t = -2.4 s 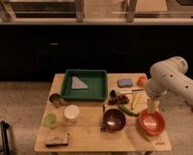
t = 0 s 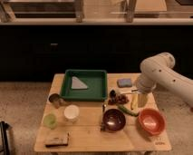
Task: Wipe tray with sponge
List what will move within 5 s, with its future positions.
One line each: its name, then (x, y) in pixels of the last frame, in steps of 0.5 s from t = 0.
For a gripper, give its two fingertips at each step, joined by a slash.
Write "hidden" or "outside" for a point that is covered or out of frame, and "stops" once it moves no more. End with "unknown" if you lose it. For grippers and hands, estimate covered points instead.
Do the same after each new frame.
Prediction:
robot's right gripper: (139, 105)/(134, 84) (135, 101)/(130, 81) (130, 98)/(126, 79) (137, 100)/(132, 81) (136, 98)/(133, 80) (134, 93)/(131, 76) (132, 90)/(129, 74) (132, 89)/(128, 73) (132, 88)/(128, 72) (130, 86)/(127, 71) (129, 86)/(125, 71)

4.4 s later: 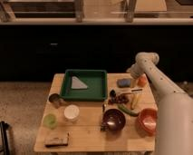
blue sponge: (125, 83) (125, 83) (125, 83) (125, 83) (124, 83) (124, 83) (124, 83) (122, 83) (119, 82) (116, 82) (113, 82)
robot's right gripper: (130, 86)/(127, 71) (129, 86)/(126, 71) (127, 87)/(125, 72) (126, 88)/(124, 73) (126, 89)/(124, 75) (126, 84)/(125, 78) (126, 80)/(126, 80) (126, 80)/(126, 79) (126, 78)/(125, 77) (127, 75)/(126, 74) (122, 74)/(122, 73)

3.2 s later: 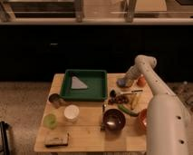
blue sponge: (124, 83) (121, 82) (118, 82) (115, 82) (112, 82) (109, 82) (106, 81) (103, 81) (100, 81) (97, 81) (93, 81)
robot's right gripper: (125, 80)/(125, 79) (126, 79)/(126, 78) (126, 77)/(126, 76) (125, 75)/(125, 74) (121, 73)/(121, 72) (115, 74)/(115, 73) (114, 74)/(113, 73) (107, 75)/(106, 74) (102, 77)/(101, 76) (98, 78)/(98, 77) (95, 78)/(95, 77)

